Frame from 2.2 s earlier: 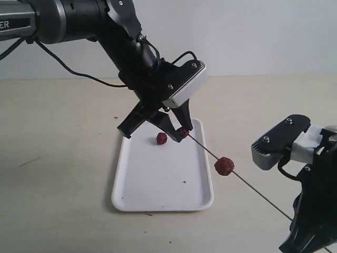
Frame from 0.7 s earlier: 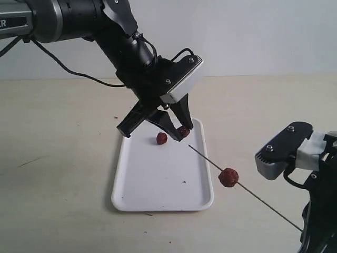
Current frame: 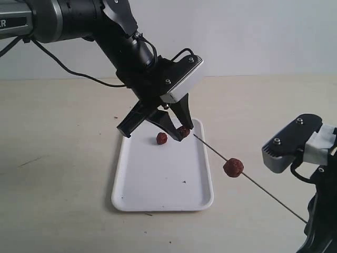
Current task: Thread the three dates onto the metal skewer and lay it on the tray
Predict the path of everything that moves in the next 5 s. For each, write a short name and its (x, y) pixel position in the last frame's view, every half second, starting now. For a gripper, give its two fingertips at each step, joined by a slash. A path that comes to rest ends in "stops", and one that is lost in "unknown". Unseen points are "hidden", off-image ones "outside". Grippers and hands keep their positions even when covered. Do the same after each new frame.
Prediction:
thin metal skewer: (279, 202) (269, 195) (258, 189) (248, 182) (244, 176) (241, 169) (241, 170) (251, 168) (271, 165) (295, 162) (318, 160)
large dark red date: (233, 168) (223, 159) (213, 150) (203, 141) (207, 140) (212, 139) (213, 142) (225, 143) (248, 141) (271, 139) (294, 137)
small dark red date: (183, 132) (186, 131) (189, 130) (192, 129) (197, 129) (203, 128) (205, 132) (218, 133) (240, 131) (262, 128) (285, 125)
robot's left gripper: (192, 128)/(179, 141) (193, 128)/(181, 141) (198, 126)/(186, 140) (199, 126)/(187, 140) (203, 127)/(191, 140) (211, 124)/(200, 138) (215, 119)/(199, 142) (217, 112)/(203, 138) (160, 13)/(165, 36) (131, 61)/(151, 64) (132, 109)/(153, 110)
robot's right gripper: (309, 237)/(310, 235) (302, 236)/(303, 235) (290, 229)/(291, 228) (264, 206)/(265, 205) (252, 194)/(253, 193) (250, 190)/(250, 189) (250, 190)/(251, 190) (255, 193)/(255, 192) (296, 185)/(297, 184) (332, 190)/(334, 189) outside

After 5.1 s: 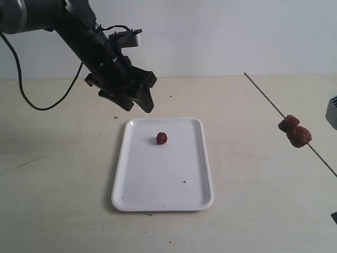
thin metal skewer: (322, 159) (329, 152) (336, 145) (336, 148) (336, 149) (336, 144) (336, 145) (336, 149) (336, 150) (336, 153) (336, 156)
large dark red date: (299, 137) (314, 137) (329, 137) (328, 138) (326, 137) (323, 132) (323, 133) (325, 139) (325, 139) (324, 141) (322, 143)
small dark red date: (289, 124) (305, 123) (321, 121) (318, 122) (315, 122) (311, 117) (311, 118) (314, 124) (314, 125) (312, 126) (310, 128)
round dark red date: (162, 138) (162, 138) (162, 138) (162, 138) (162, 138) (162, 138) (162, 138) (162, 138) (162, 138) (166, 137) (172, 137)
robot's left gripper: (133, 108)/(153, 110) (133, 111)/(155, 110) (149, 102)/(165, 110) (132, 85)/(151, 97) (125, 85)/(145, 95) (170, 100)/(172, 120) (166, 123)/(155, 143) (168, 123)/(158, 143) (171, 125)/(160, 145) (168, 134)/(162, 146) (175, 133)/(169, 145)

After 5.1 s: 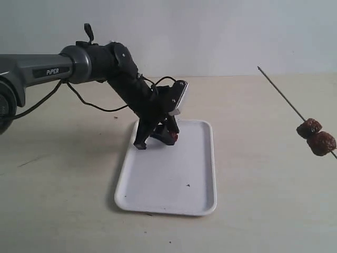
thin metal skewer: (336, 157) (329, 183) (282, 212) (255, 205) (254, 199) (254, 193) (250, 197) (252, 199) (252, 199) (249, 197) (246, 194)
large dark red date: (321, 143) (304, 157) (261, 193) (233, 184) (232, 177) (232, 170) (231, 178) (233, 180) (233, 179) (230, 177) (226, 175)
small dark red date: (309, 129) (292, 142) (249, 180) (224, 172) (224, 166) (223, 160) (222, 168) (224, 170) (224, 169) (221, 167) (219, 164)
round dark red date: (173, 137) (176, 110) (172, 107) (172, 109) (176, 113) (181, 117) stops
robot's left gripper: (178, 132)/(173, 145) (181, 105)/(176, 119) (180, 103)/(170, 116) (181, 105)/(170, 118) (190, 113)/(178, 126) stops
robot's right gripper: outside outside outside (281, 248)/(282, 247) (269, 236)/(270, 235) (274, 228)/(275, 228) (270, 233)/(271, 232) (277, 242)/(278, 242) (273, 233)/(274, 232) (269, 232)/(270, 231) (266, 233)/(267, 233)

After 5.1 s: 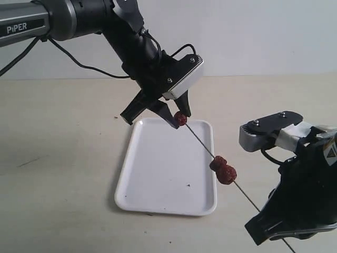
thin metal skewer: (245, 194) (244, 199) (244, 199) (239, 194) (236, 190) (235, 191) (240, 188) (247, 188) (242, 187) (243, 191) (241, 190)
large dark red date: (226, 174) (225, 179) (225, 180) (221, 174) (219, 171) (218, 171) (222, 169) (229, 169) (224, 169) stops
small dark red date: (218, 164) (217, 169) (217, 170) (214, 164) (212, 161) (211, 161) (215, 159) (221, 160) (217, 159) stops
robot's right gripper: (266, 233)/(267, 233) (264, 236)/(265, 235) (264, 236)/(265, 235) (257, 228)/(258, 228) (253, 228)/(255, 227) (252, 229)/(254, 228) (257, 227)/(258, 227) (268, 225)/(270, 225) (264, 230)/(265, 229) (265, 230)/(266, 229) (260, 229)/(261, 228)

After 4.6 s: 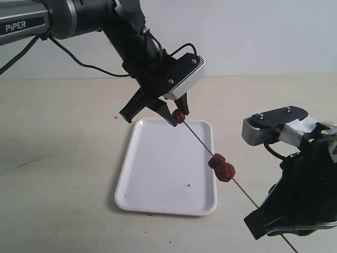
thin metal skewer: (243, 192) (241, 190) (239, 188) (237, 187) (237, 188) (236, 186) (233, 177) (222, 159) (215, 143) (219, 145) (225, 139)
large dark red date: (225, 172) (223, 171) (221, 169) (219, 168) (220, 169) (217, 166) (207, 151) (200, 138) (199, 130) (205, 133) (215, 131)
small dark red date: (217, 162) (215, 161) (214, 160) (212, 159) (213, 159) (210, 157) (201, 143) (194, 131) (193, 123) (199, 125) (208, 124)
round dark red date: (178, 116) (177, 115) (176, 113) (176, 113) (176, 116) (177, 115) (178, 115) (183, 116) (187, 116) (191, 116) (200, 115)
robot's left gripper: (187, 113)/(174, 125) (188, 110)/(174, 122) (186, 110)/(173, 122) (186, 109)/(173, 122) (186, 112)/(173, 125) (186, 112)/(173, 124) (188, 112)/(175, 125) (193, 114)/(180, 126) (197, 113)/(184, 127) (206, 108)/(192, 131) (207, 99)/(195, 124)
robot's right gripper: (264, 229)/(265, 229) (260, 228)/(261, 228) (259, 227)/(260, 227) (256, 222)/(257, 222) (257, 224)/(258, 224) (254, 224)/(255, 224) (239, 194)/(240, 194) (224, 176)/(225, 175) (214, 154)/(215, 154) (216, 156)/(217, 155) (229, 150)/(230, 150)

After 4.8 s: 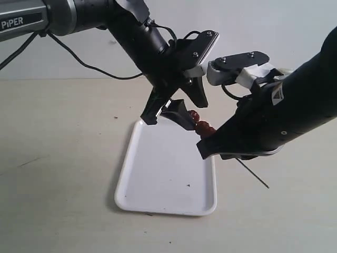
thin metal skewer: (220, 144) (232, 133) (221, 129) (197, 137) (183, 158) (177, 160) (174, 166) (167, 169) stops
large dark red date: (209, 134) (224, 126) hidden hidden hidden hidden hidden hidden hidden (168, 167) (168, 167)
small dark red date: (202, 128) (218, 120) hidden hidden hidden hidden hidden hidden hidden (170, 158) (170, 158)
round dark red date: (193, 117) (210, 112) (205, 111) (189, 120) (186, 149) hidden hidden hidden hidden hidden hidden
robot's left gripper: (207, 106)/(194, 130) (205, 89)/(194, 114) (144, 60)/(150, 71) (73, 24)/(73, 24) (39, 21)/(39, 21) (38, 30)/(39, 30) (38, 28)/(38, 28) (38, 28)/(38, 28) (37, 26)/(38, 26) (30, 27)/(31, 27) outside
robot's right gripper: (221, 154)/(222, 153) (233, 148)/(234, 147) (240, 139)/(241, 139) (189, 154)/(190, 154) (180, 172)/(181, 173) (173, 174)/(175, 175) (169, 183)/(172, 184) (159, 181)/(179, 183) (159, 169)/(181, 172) (172, 139)/(173, 139) (258, 172)/(259, 172)

